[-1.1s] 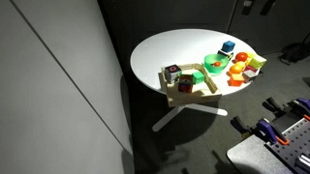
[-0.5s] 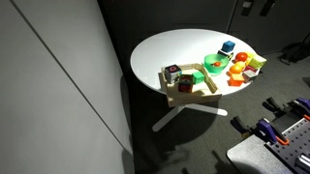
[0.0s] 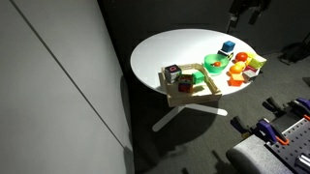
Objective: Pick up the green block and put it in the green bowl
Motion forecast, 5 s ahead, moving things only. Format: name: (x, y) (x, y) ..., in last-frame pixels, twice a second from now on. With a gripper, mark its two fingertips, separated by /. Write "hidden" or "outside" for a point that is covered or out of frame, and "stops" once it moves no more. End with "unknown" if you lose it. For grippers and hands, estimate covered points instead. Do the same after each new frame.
gripper: (251, 25)/(234, 28) (243, 32)/(227, 37) (243, 32)/(226, 37) (238, 45)/(223, 50) (228, 53)/(214, 57) (219, 57)/(205, 61) (212, 62)/(199, 67) (206, 66)/(194, 71) (205, 68)/(193, 72) (204, 70)/(193, 74) (203, 72)/(192, 76)

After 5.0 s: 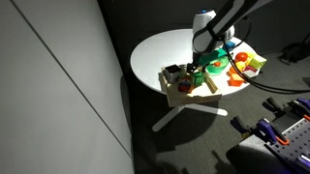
green block: (198, 77) (197, 77) (198, 70) (204, 62) (213, 56) (220, 53) (222, 55) (220, 59) (219, 63) stops
gripper: (203, 72)/(192, 76) (201, 74)/(195, 77) (201, 67)/(194, 70) (206, 58)/(199, 60) (216, 52)/(209, 54) (225, 49)/(217, 52) (227, 49)/(219, 51) (225, 52)/(217, 54) (227, 51)/(214, 54) (225, 46)/(211, 48) (224, 41)/(210, 43)

